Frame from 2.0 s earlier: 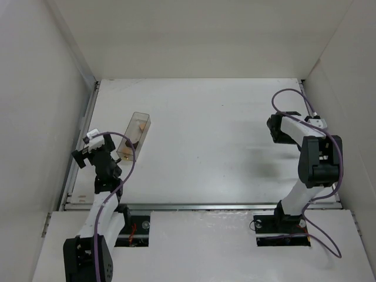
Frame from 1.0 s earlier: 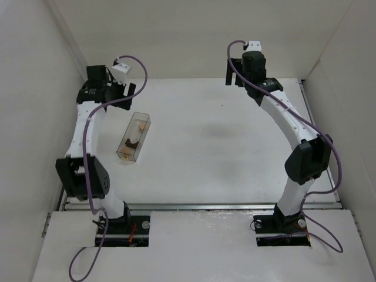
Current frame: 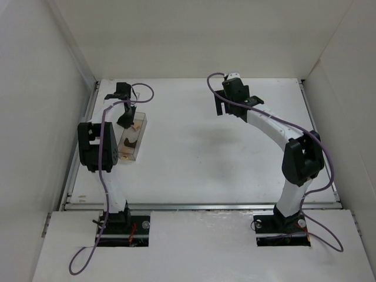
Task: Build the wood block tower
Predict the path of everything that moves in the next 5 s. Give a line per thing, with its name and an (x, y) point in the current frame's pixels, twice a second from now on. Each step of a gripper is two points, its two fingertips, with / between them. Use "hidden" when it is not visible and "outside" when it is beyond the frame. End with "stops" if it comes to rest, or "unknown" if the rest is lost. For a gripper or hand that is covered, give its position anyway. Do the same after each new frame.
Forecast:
clear plastic box: (132, 136) (136, 122) (147, 129) (144, 131) (143, 132) (161, 132) (165, 129) (131, 123) (132, 130) (129, 131) (128, 132)
plain light wood cube: (136, 126) hidden hidden hidden (144, 123) hidden (196, 134) stops
dark brown arch block: (130, 143) hidden (145, 135) (143, 133) (141, 131) (159, 134) (187, 145) (194, 147) stops
wood cube with letter: (126, 150) hidden hidden hidden (137, 140) (151, 141) (166, 149) (169, 151) stops
robot's left gripper: (126, 127)/(127, 127) (137, 113)/(139, 115) (145, 112)/(161, 125) (130, 110)/(149, 115) (141, 121)/(151, 124) (155, 119)/(164, 125) (158, 116)/(166, 123) (127, 118)/(137, 118) (132, 127)/(140, 125) (127, 128)/(136, 125) (118, 128)/(134, 126)
robot's right gripper: (222, 109)/(241, 105) (223, 112)/(242, 108) (222, 115)/(242, 111) (219, 117)/(238, 112) (217, 119)/(236, 113) (217, 122)/(235, 116) (221, 122)/(240, 117) (202, 115)/(221, 112) (195, 129)/(210, 130) (191, 133)/(206, 133) (193, 135)/(202, 135)

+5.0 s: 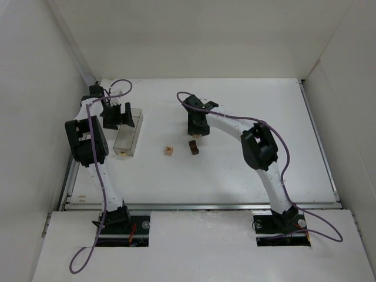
plain light wood cube: (197, 135) hidden hidden (191, 122) hidden hidden hidden hidden (189, 125) (193, 129) (193, 130)
robot's left gripper: (118, 128)/(134, 126) (102, 82)/(124, 89) (155, 71)/(166, 90) (190, 101)/(190, 118) (190, 114)/(185, 131) (196, 116)/(193, 132) (196, 118)/(195, 126) (190, 116)/(190, 123) (190, 121)/(189, 126) (194, 127)/(194, 133) (194, 128)/(194, 133)
robot's right gripper: (193, 135)/(202, 135) (197, 132)/(203, 131) (196, 119)/(199, 113) (190, 130)/(191, 122) (192, 129)/(193, 120) (192, 126)/(194, 117) (193, 127)/(194, 118) (210, 135)/(220, 115) (224, 139)/(237, 120) (227, 138)/(241, 120) (227, 138)/(241, 120)

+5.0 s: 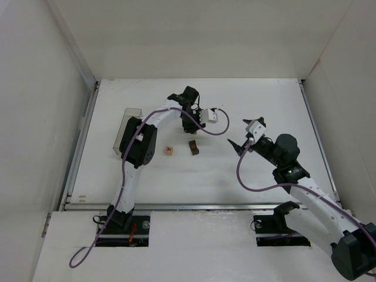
dark brown arch block: (194, 147) (194, 147) (194, 147) (194, 147) (194, 147) (194, 147) hidden (193, 120) (191, 121) (193, 121) (190, 121)
robot's left gripper: (194, 128)/(194, 133) (192, 122)/(194, 139) (162, 70)/(181, 87) (137, 86)/(160, 92) (135, 88)/(158, 95) (136, 89)/(158, 95) (145, 91)/(161, 100) (179, 96)/(182, 117) (193, 109)/(190, 126) (194, 115)/(192, 122) (189, 113)/(190, 119)
robot's right gripper: (227, 138)/(241, 120) (227, 139)/(241, 121) (216, 112)/(231, 95) (195, 123)/(211, 113) (187, 150)/(199, 141) (191, 154)/(199, 148) (197, 151)/(202, 147) (193, 127)/(197, 120) (191, 128)/(194, 120) (191, 130)/(196, 116) (213, 133)/(226, 114)

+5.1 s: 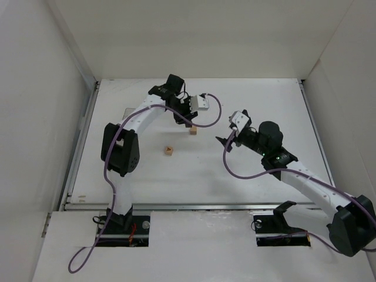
robot's right gripper: (215, 136)/(228, 118) (221, 142)/(233, 124) (222, 144)/(235, 126) stops

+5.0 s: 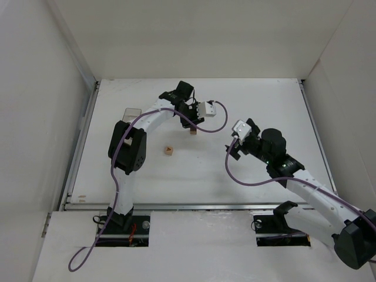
robot's left gripper: (194, 121)/(195, 127) (194, 121)/(195, 126) (194, 121)/(195, 126) (194, 119)/(195, 130) (190, 119)/(192, 130) (166, 118)/(173, 136) (164, 139)/(176, 153) (171, 133)/(169, 149) (173, 140)/(168, 153) (171, 146)/(165, 160) (169, 153)/(167, 164)
robot's right gripper: (224, 144)/(237, 126) (224, 145)/(237, 127) (225, 144)/(238, 126) (225, 144)/(238, 126) (225, 145)/(238, 127) (226, 139)/(242, 124) (227, 128)/(246, 117) (227, 128)/(246, 117) (229, 131)/(248, 119) stops

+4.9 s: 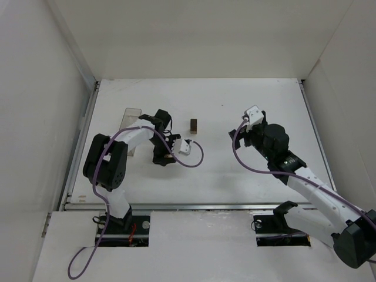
wood cube with letter: (167, 156) hidden hidden (195, 112) (196, 112) hidden hidden hidden (196, 105) (193, 116) (193, 119)
robot's left gripper: (169, 151)/(165, 165) (169, 152)/(169, 158) (182, 115)/(183, 122) (196, 110)/(197, 117) (198, 110)/(199, 118) (198, 109)/(199, 116) (197, 106)/(199, 114) (197, 103)/(199, 118) (172, 104)/(186, 125) (142, 114)/(164, 125) (138, 114)/(162, 124)
robot's right gripper: (229, 132)/(247, 120) (228, 132)/(247, 120) (223, 106)/(242, 100) (200, 113)/(214, 108) (190, 113)/(201, 109) (191, 110)/(197, 108) (190, 109)/(197, 107) (191, 110)/(196, 109) (195, 100)/(201, 100) (191, 113)/(198, 112) (191, 117)/(197, 116)

